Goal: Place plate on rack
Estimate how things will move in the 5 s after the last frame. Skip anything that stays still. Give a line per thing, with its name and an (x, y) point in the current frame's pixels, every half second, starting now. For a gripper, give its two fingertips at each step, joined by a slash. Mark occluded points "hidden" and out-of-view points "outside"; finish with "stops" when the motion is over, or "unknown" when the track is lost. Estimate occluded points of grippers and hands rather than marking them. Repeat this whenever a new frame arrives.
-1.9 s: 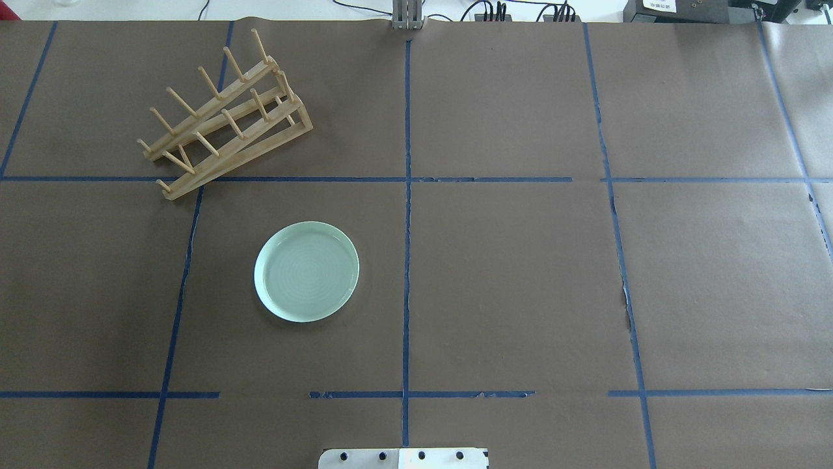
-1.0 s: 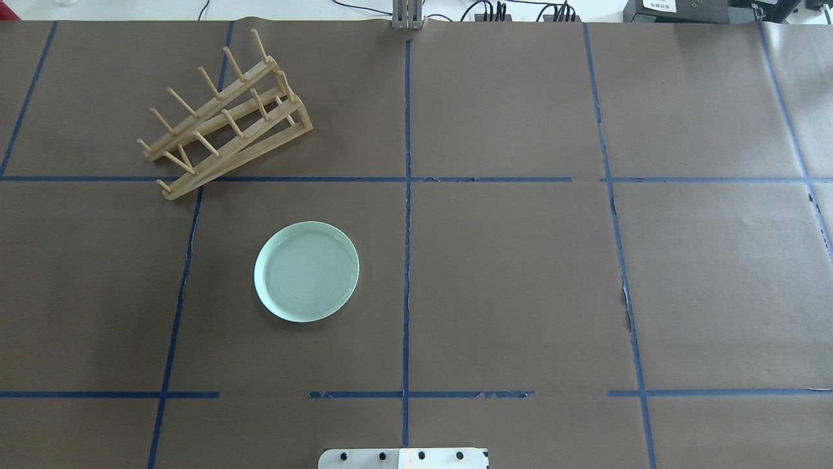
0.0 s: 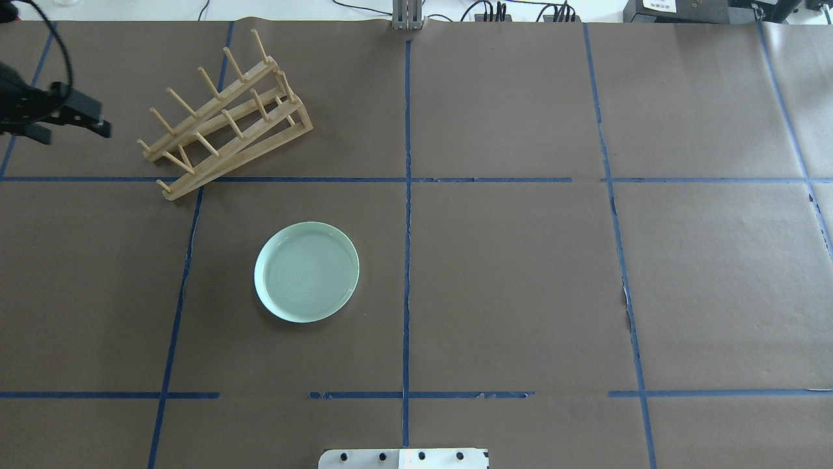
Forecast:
pale green plate: (306, 271) (306, 271) (306, 271) (306, 271) (308, 270) (309, 266) (313, 229) (320, 166) (326, 103) (298, 47) (265, 18)
robot's left gripper: (48, 137)/(104, 131) (253, 189)/(303, 172) (319, 233)/(365, 217) (322, 241)/(364, 228) (343, 235)/(361, 230) (348, 241)/(361, 237) (357, 239)/(358, 238) (378, 192)/(379, 192) (374, 72)/(375, 71) outside outside

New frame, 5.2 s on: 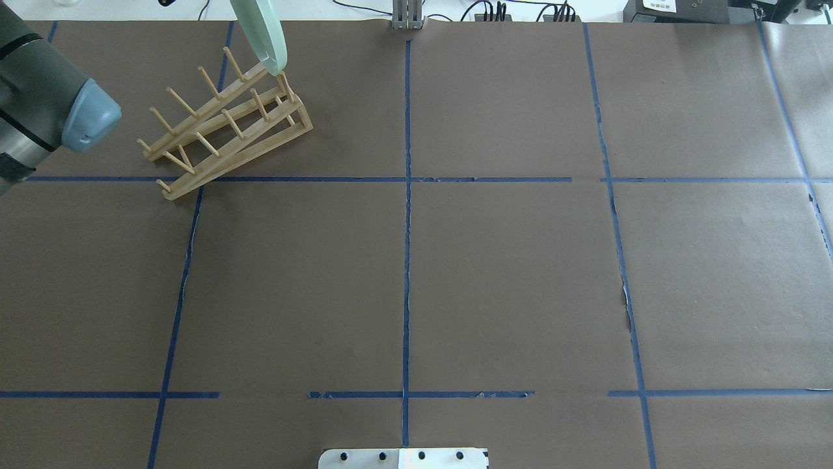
pale green plate: (256, 10) (229, 9) (223, 11) (232, 5) (240, 9) (246, 23) (251, 41) (257, 54) stops
robot's left gripper: outside outside outside outside outside outside (247, 1)/(247, 0) (242, 11)/(244, 6) (227, 43)/outside (150, 84)/(183, 56) (10, 113)/(54, 116)

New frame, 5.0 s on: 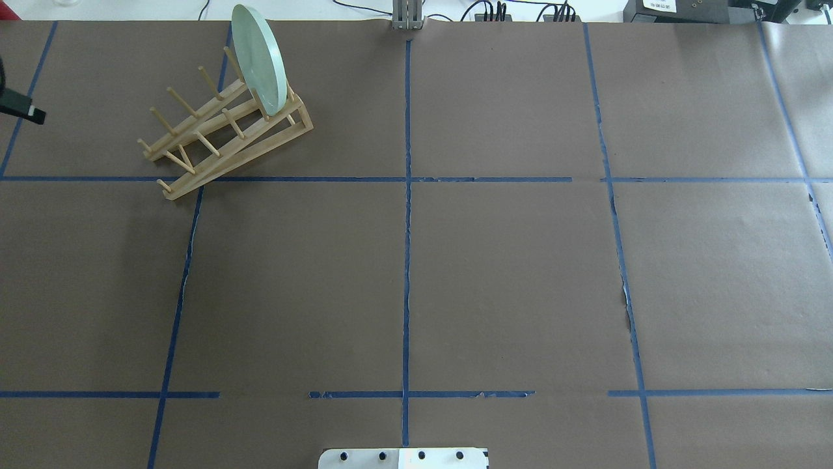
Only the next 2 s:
robot's left gripper: (1, 114)/(45, 118) outside outside outside outside

